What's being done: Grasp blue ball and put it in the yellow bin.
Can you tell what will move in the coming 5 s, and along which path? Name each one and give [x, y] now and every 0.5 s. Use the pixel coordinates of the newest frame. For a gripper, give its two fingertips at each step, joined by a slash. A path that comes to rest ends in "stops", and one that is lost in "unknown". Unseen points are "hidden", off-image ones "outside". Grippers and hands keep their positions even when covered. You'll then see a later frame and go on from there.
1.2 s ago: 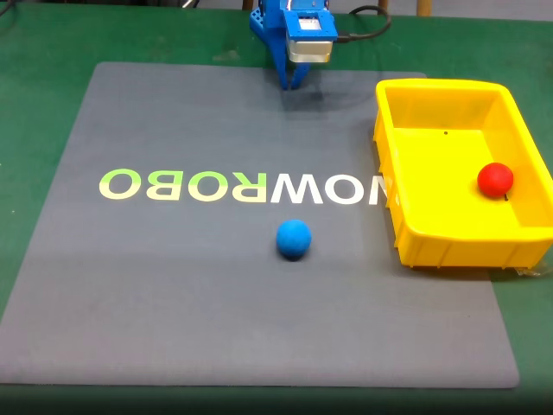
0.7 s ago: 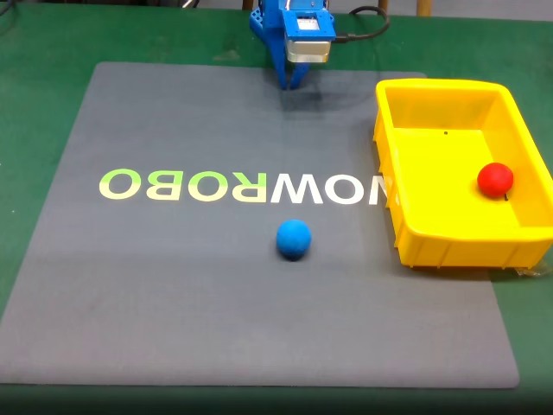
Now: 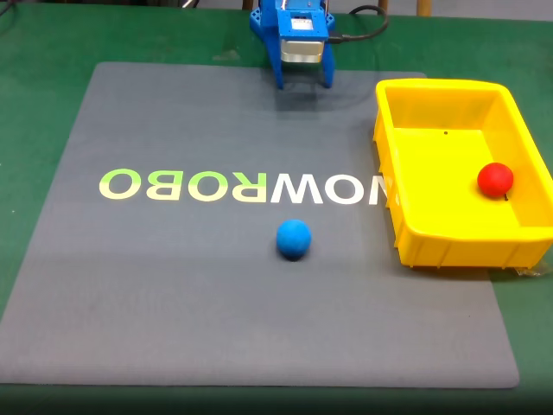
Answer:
blue ball: [294, 238] [294, 238] [294, 238] [294, 238] [293, 238] [285, 239] [318, 147] [388, 43] [523, 9] [531, 47] [522, 149]
blue robot gripper: [281, 87]/[328, 86] [269, 126]/[326, 125] [258, 164]/[324, 164] [254, 207]/[326, 207] [261, 245]/[322, 243] [265, 255]/[301, 255] [299, 166]/[337, 167] [367, 66]/[411, 67] [509, 32]/[543, 25] [518, 49]/[551, 38] [505, 42]/[551, 22]

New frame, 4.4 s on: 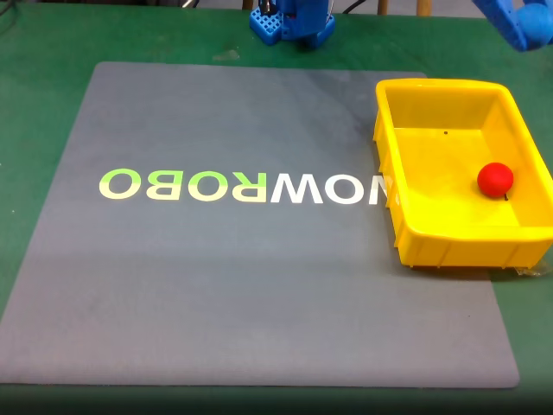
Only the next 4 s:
blue ball: [533, 26] [524, 129] [515, 232] stops
blue robot gripper: [521, 50]/[551, 41] [508, 44]/[551, 26] [495, 37]/[551, 10] outside [299, 73]/[308, 73] [292, 86]/[300, 86] stops

